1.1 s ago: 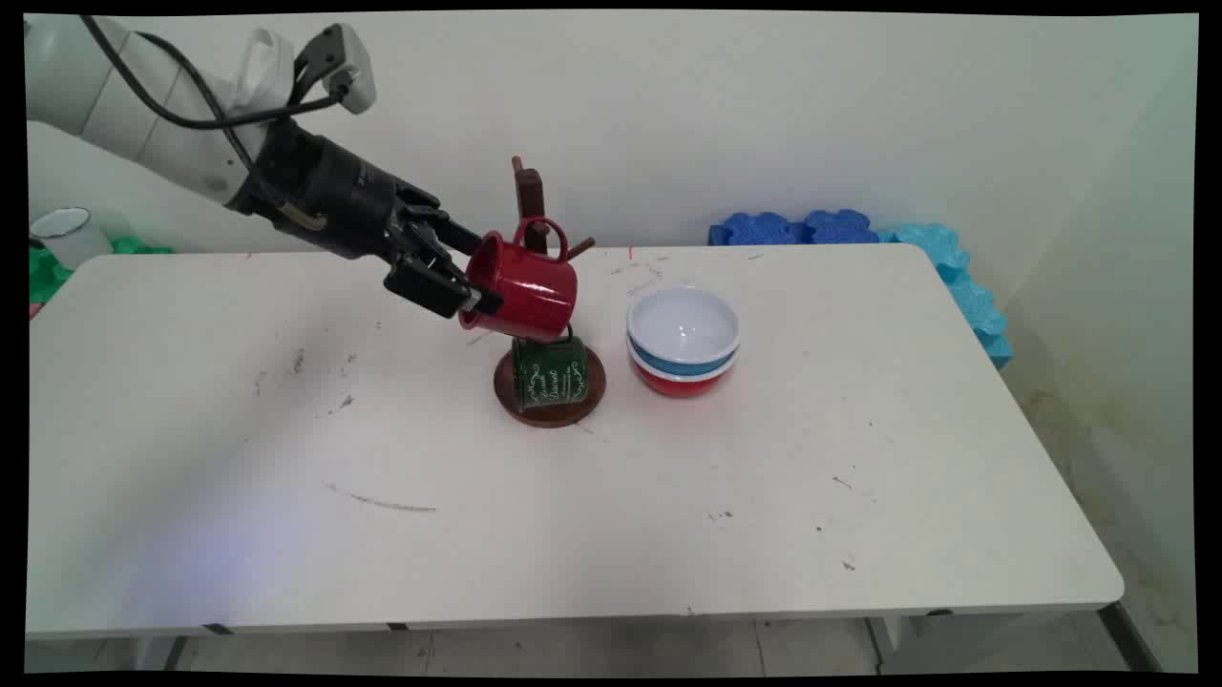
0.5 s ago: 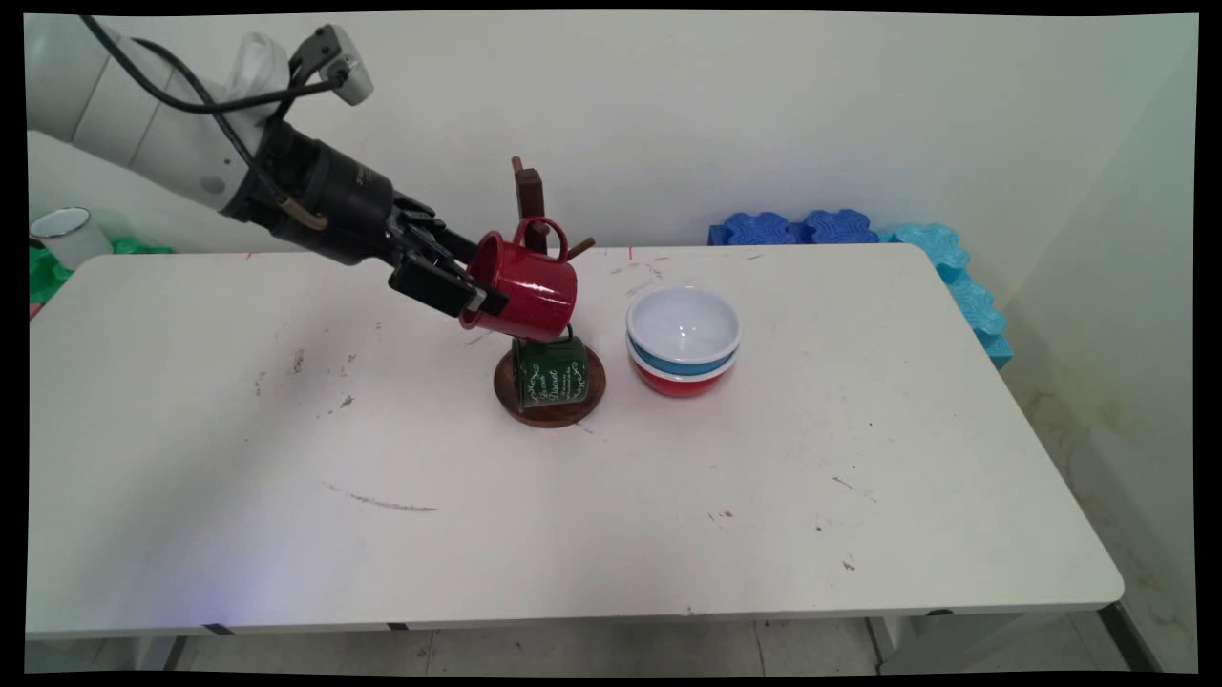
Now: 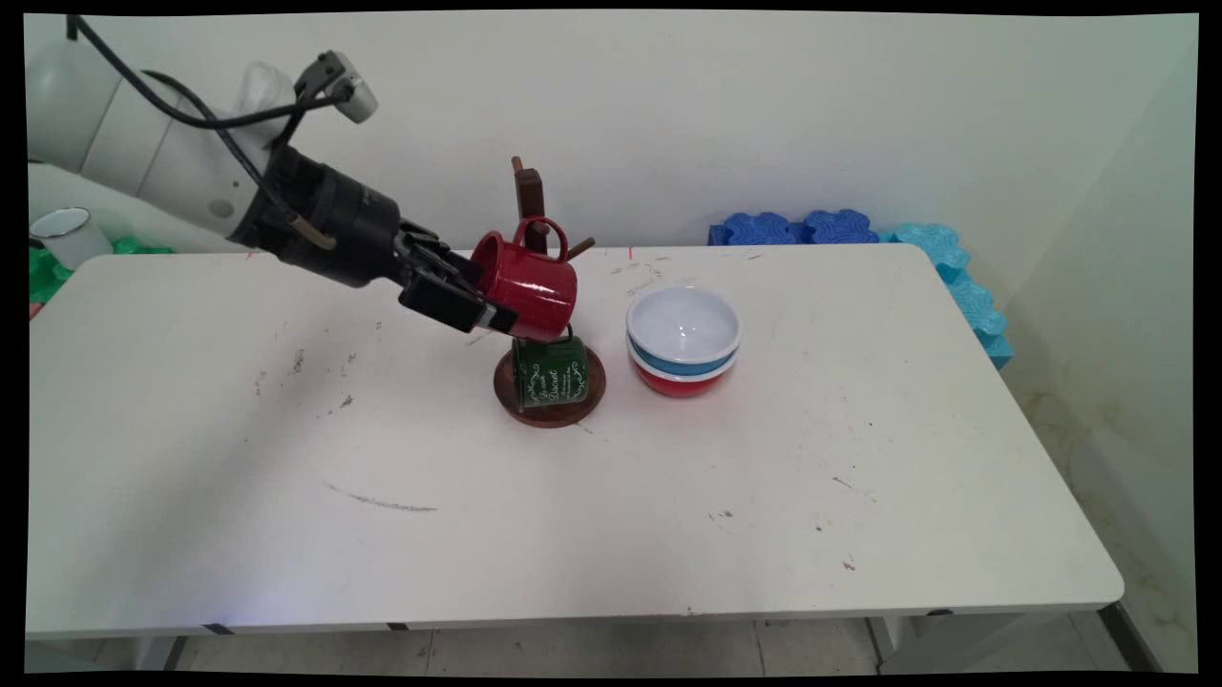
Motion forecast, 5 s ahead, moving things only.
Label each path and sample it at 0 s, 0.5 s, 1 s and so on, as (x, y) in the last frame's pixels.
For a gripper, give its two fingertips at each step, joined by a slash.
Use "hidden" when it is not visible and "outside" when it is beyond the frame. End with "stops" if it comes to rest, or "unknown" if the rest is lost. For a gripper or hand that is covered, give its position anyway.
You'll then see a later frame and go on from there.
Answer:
black robot gripper: (514, 321)/(504, 282) (533, 328)/(520, 290) (550, 317)/(534, 283) (554, 314)/(538, 282) (550, 312)/(537, 286) (540, 301)/(534, 290) (540, 301)/(534, 289) (545, 304)/(539, 293) (549, 308)/(543, 295) (546, 314)/(541, 300) (517, 328)/(514, 312)

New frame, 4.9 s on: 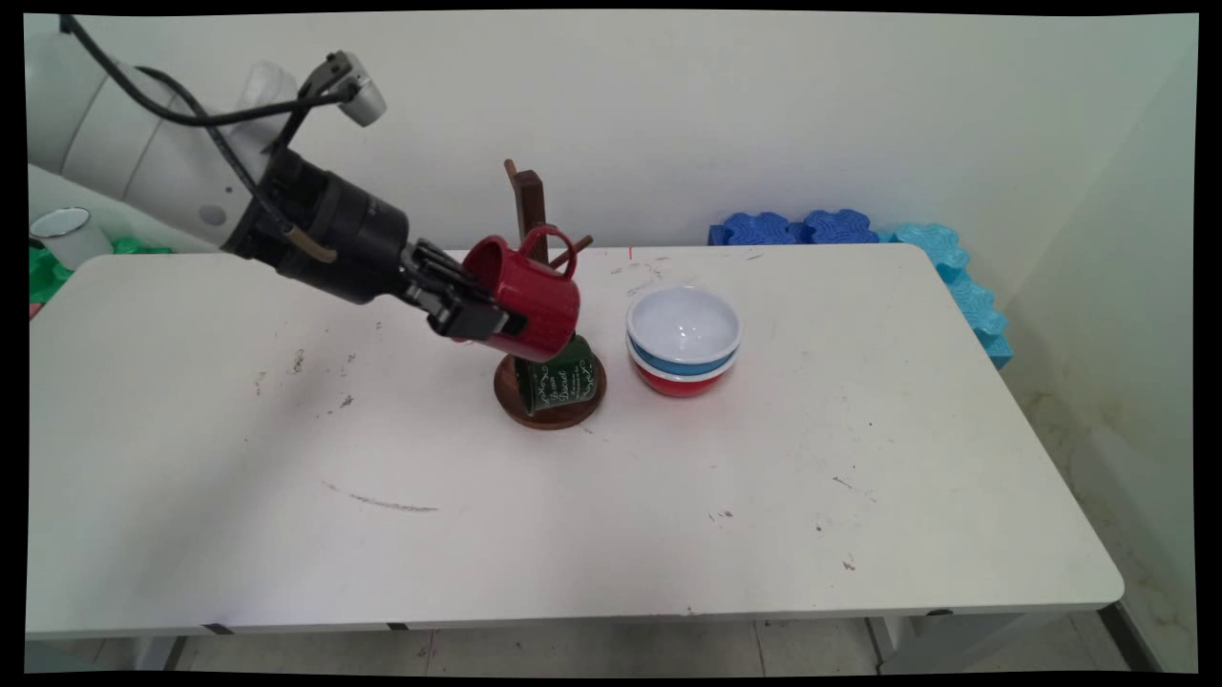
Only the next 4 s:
red mug: (521, 296) (484, 321) (441, 332) (413, 331) (411, 325) (422, 323) (433, 321) (440, 324) (445, 330)
black robot gripper: (523, 324)/(519, 309) (480, 349)/(480, 332) (437, 362)/(440, 342) (408, 362)/(413, 341) (404, 357)/(409, 336) (412, 355)/(418, 333) (421, 352)/(426, 330) (428, 354)/(433, 331) (434, 359)/(438, 336)

